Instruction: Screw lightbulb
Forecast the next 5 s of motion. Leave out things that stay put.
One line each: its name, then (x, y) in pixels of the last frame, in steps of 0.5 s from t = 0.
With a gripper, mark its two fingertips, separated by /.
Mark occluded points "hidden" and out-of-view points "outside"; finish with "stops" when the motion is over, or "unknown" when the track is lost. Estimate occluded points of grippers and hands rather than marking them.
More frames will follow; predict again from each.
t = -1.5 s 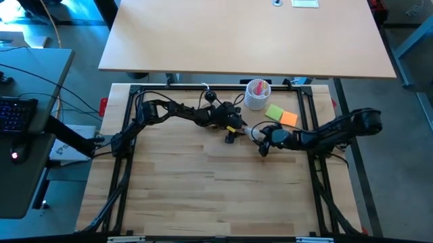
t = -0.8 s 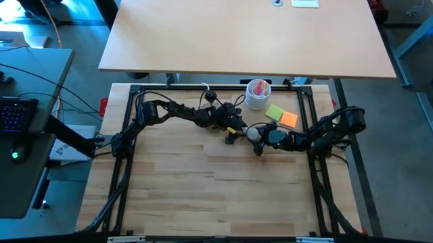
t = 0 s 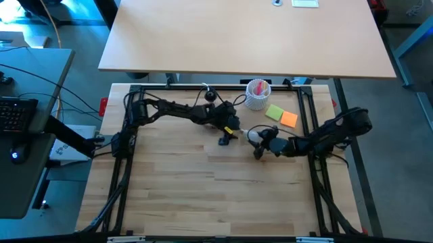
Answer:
white light bulb: (252, 136) (244, 140) (235, 144) (235, 142) (233, 147) (233, 145) (230, 148) (229, 144) (242, 155) (266, 152) (266, 156)
lamp with round wooden base: (212, 111) (212, 111) (212, 111) (212, 111) (214, 114) (211, 115) (207, 116) (210, 117) (229, 115) (233, 112) (234, 113)
robot's left gripper: (239, 130)/(237, 139) (223, 143)/(223, 153) (203, 108)/(207, 117) (212, 97)/(215, 106) (217, 106)/(218, 112) (216, 122)/(217, 127) (215, 127)/(216, 132) (216, 130)/(217, 134) (218, 135)/(218, 135) (237, 123)/(236, 130) (244, 114)/(242, 120)
robot's right gripper: (248, 141)/(254, 134) (247, 147)/(253, 140) (235, 150)/(241, 140) (234, 147)/(240, 138) (231, 153)/(237, 144) (234, 153)/(240, 142) (231, 151)/(235, 141) (230, 150)/(233, 139) (242, 161)/(247, 151) (264, 157)/(271, 148) (266, 161)/(273, 152)

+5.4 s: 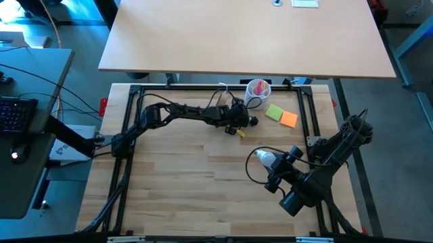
white light bulb: (267, 159) (266, 159) (266, 166) (247, 158) (238, 154) (236, 152) (234, 151) stops
lamp with round wooden base: (234, 113) (236, 113) (233, 113) (218, 123) (208, 130) stops
robot's left gripper: (241, 110)/(239, 116) (243, 116)/(243, 117) (240, 114)/(240, 116) (223, 128)/(222, 129) (217, 133)/(217, 134) (217, 143)/(217, 144) (218, 140)/(218, 142) (219, 136)/(219, 137) (219, 137)/(219, 139) (219, 137)/(219, 138) (220, 141)/(220, 142)
robot's right gripper: (264, 164)/(272, 154) (264, 165)/(271, 156) (264, 172)/(271, 162) (243, 167)/(249, 157) (238, 159)/(243, 149) (233, 161)/(238, 150) (234, 156)/(237, 145) (234, 152)/(239, 142) (231, 154)/(240, 147) stops

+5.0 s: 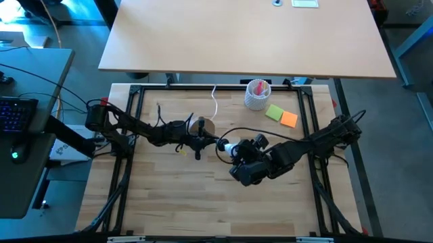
white light bulb: (232, 149) (231, 146) (231, 146) (230, 147) (230, 146) (230, 147) (229, 146) (229, 146) (229, 147) (226, 152) (223, 146)
robot's right gripper: (230, 154)/(238, 145) (229, 152)/(236, 144) (229, 152)/(236, 144) (228, 153)/(237, 146) (227, 150)/(236, 145) (225, 149)/(234, 147) (224, 145)/(233, 146) (224, 145)/(233, 146) (222, 145)/(233, 146) (221, 141)/(232, 142) (231, 129)/(242, 125)

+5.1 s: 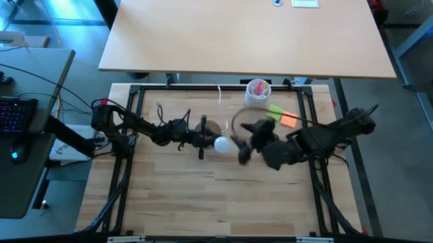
white light bulb: (222, 144) (223, 144) (220, 143) (217, 142) (216, 141) (218, 139) (217, 132) stops
lamp with round wooden base: (209, 134) (209, 136) (207, 136) (206, 137) (205, 136) (205, 133) (201, 129) (206, 138) (208, 140) (210, 140) (212, 140)
robot's left gripper: (224, 138)/(223, 140) (223, 139)/(223, 141) (222, 142)/(222, 142) (222, 141)/(222, 141) (222, 140)/(222, 140) (220, 132)/(220, 132) (216, 124)/(216, 124) (220, 132)/(221, 135) (219, 135)/(220, 145) (215, 134)/(214, 144) (216, 132)/(216, 141)
robot's right gripper: (230, 137)/(240, 126) (225, 156)/(223, 142) (223, 149)/(221, 133) (220, 155)/(215, 138) (218, 151)/(214, 136) (216, 144)/(218, 130) (214, 136)/(223, 125) stops

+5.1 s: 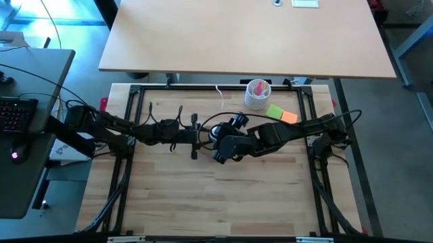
white light bulb: (216, 134) (216, 131) (217, 127) (219, 124) (219, 126) (221, 127) (221, 128) (220, 132) (219, 137) (217, 138) (219, 133)
lamp with round wooden base: (212, 140) (214, 139) (215, 138) (216, 137) (216, 139) (217, 141) (218, 143) (218, 146) (218, 150) (218, 151) (218, 146)
robot's left gripper: (216, 133)/(216, 141) (215, 130)/(216, 137) (217, 126)/(218, 132) (218, 126)/(220, 132) (219, 129)/(220, 135) (219, 129)/(220, 135) (220, 131)/(220, 137) (220, 136)/(220, 142) (220, 141)/(219, 147) (220, 141)/(219, 148) (220, 135)/(220, 141)
robot's right gripper: (212, 138)/(219, 126) (211, 136)/(219, 124) (211, 127)/(222, 118) (210, 127)/(222, 118) (212, 126)/(224, 115) (229, 131)/(237, 116) (232, 185)/(234, 170) (221, 152)/(221, 135) (221, 141)/(218, 126) (219, 146)/(214, 132) (215, 139)/(218, 125)

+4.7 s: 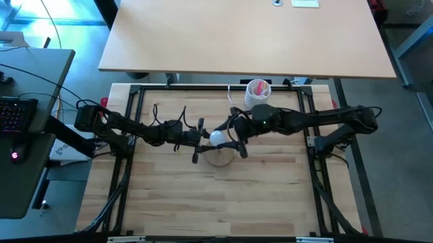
white light bulb: (217, 138) (220, 129) (220, 126) (220, 130) (221, 136) (219, 149) (218, 153) (219, 146) (223, 133) (219, 133) (221, 137)
lamp with round wooden base: (219, 151) (217, 142) (216, 141) (218, 143) (219, 148) (216, 157) (215, 161) (216, 154) (218, 145) stops
robot's left gripper: (220, 141)/(219, 147) (220, 132)/(220, 139) (219, 130)/(220, 136) (219, 130)/(220, 137) (220, 139)/(220, 145) (218, 153)/(216, 160) (218, 153)/(215, 160) (220, 146)/(218, 153) (220, 136)/(220, 143) stops
robot's right gripper: (217, 144)/(214, 131) (217, 132)/(222, 120) (216, 129)/(222, 117) (215, 129)/(221, 115) (227, 133)/(229, 115) (222, 157)/(217, 140) (218, 162)/(212, 147) (214, 153)/(214, 139) (218, 134)/(225, 123) (214, 135)/(220, 123) (215, 134)/(223, 118)

